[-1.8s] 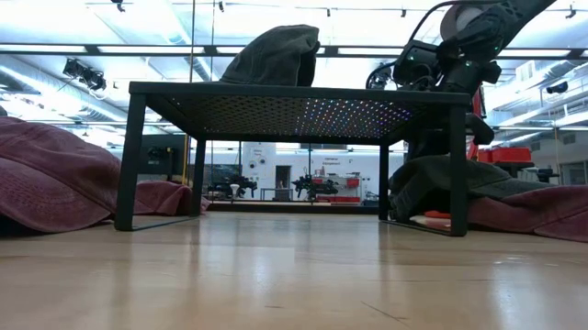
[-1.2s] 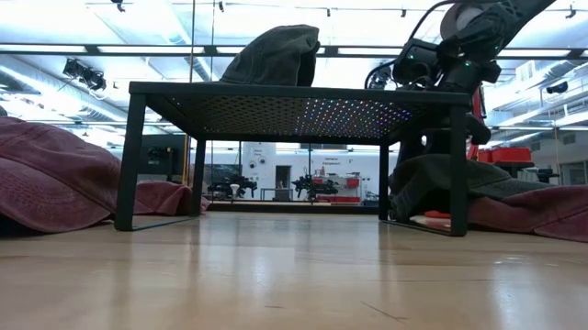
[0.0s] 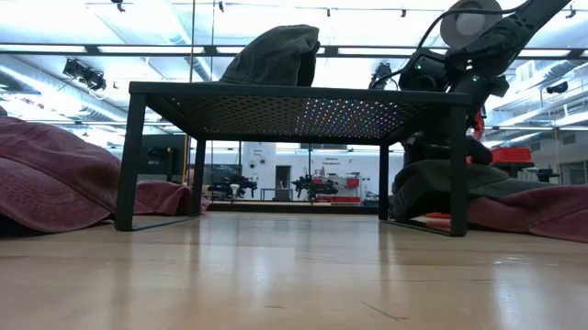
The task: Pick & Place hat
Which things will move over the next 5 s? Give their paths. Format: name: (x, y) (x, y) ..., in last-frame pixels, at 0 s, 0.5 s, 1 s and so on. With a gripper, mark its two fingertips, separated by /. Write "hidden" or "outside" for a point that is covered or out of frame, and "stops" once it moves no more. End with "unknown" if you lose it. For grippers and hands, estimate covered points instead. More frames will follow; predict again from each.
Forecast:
dark grey baseball cap: (457, 190) (458, 188) (456, 184) (446, 165) (437, 136) (425, 100) (413, 64) (402, 47) (395, 39) (386, 23) (377, 6)
maroon baseball cap: (542, 213) (542, 213) (540, 212) (528, 210) (510, 207) stops
robot's right gripper: (407, 190)/(397, 186) (408, 190)/(403, 188) (415, 166)/(411, 164) (419, 126)/(415, 124) (420, 96)/(417, 94) (425, 65)/(423, 64) (421, 21)/(420, 20) (416, 4)/(416, 6) outside outside outside

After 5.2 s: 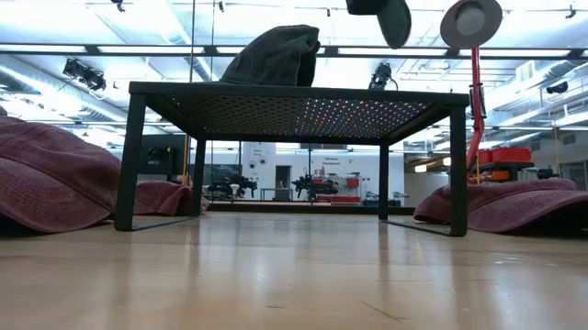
dark grey baseball cap: (380, 5) (446, 11) (448, 50) (492, 64) (536, 77) (551, 93) (547, 110) (544, 127) (528, 157) (510, 187) (510, 187)
robot's right gripper: outside outside outside outside (566, 0)/(548, 12) outside/(564, 5) outside/(583, 24) (559, 35)/(552, 47) (543, 59)/(531, 76) (524, 70)/(498, 90) (476, 88)/(455, 103)

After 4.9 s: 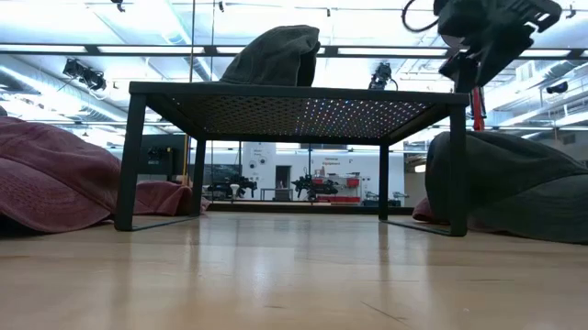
dark grey baseball cap: (510, 187) (510, 187) (510, 187) (510, 188) (510, 188) (512, 181) (520, 165) (526, 142) (522, 97) (510, 45) (469, 0)
robot's right gripper: (479, 84)/(457, 98) (464, 113)/(445, 128) (457, 120)/(439, 137) (465, 137)/(446, 154) (465, 146)/(456, 154) (470, 138)/(468, 140) (505, 108)/(503, 111) (524, 69)/(521, 71) (529, 29)/(526, 33) outside outside

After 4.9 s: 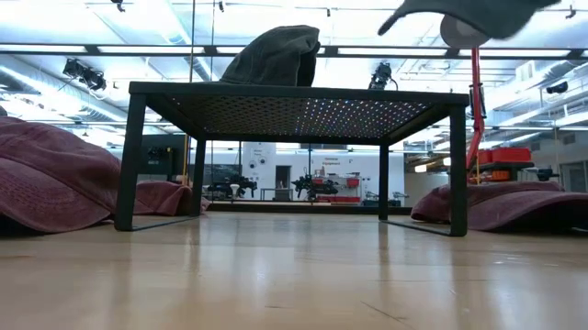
dark grey baseball cap: (480, 0) (427, 2) (402, 10) (381, 10) (360, 6) (342, 4) (324, 2) (303, 1) (286, 1) (271, 3) (262, 5)

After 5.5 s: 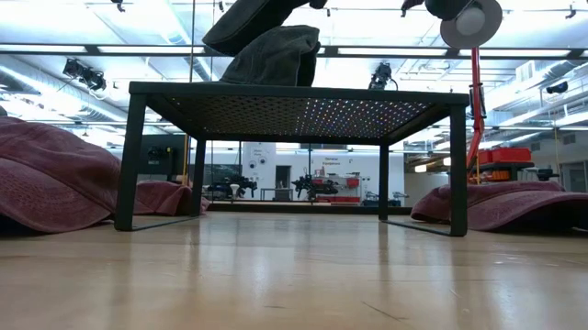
dark grey baseball cap: (259, 9) (256, 13) (235, 6) (229, 4) (231, 13) (228, 16) (224, 20) (222, 23) (227, 25) (233, 27) (241, 29)

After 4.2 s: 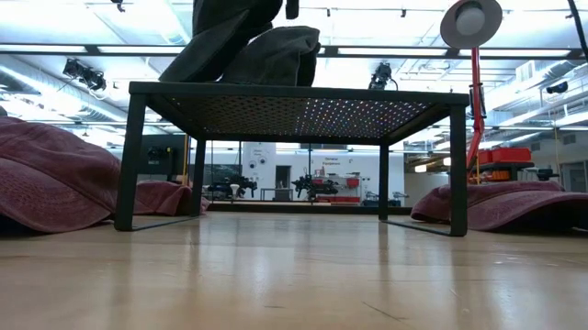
dark grey baseball cap: (229, 26) (236, 28) (244, 30) (252, 32) (250, 37) (248, 42) (251, 45) (252, 47) (253, 53) stops
robot's right gripper: outside outside outside outside outside outside outside/(279, 18) outside/(295, 15) (324, 9)/(314, 18) (330, 38)/(316, 27) (323, 41)/(310, 26)

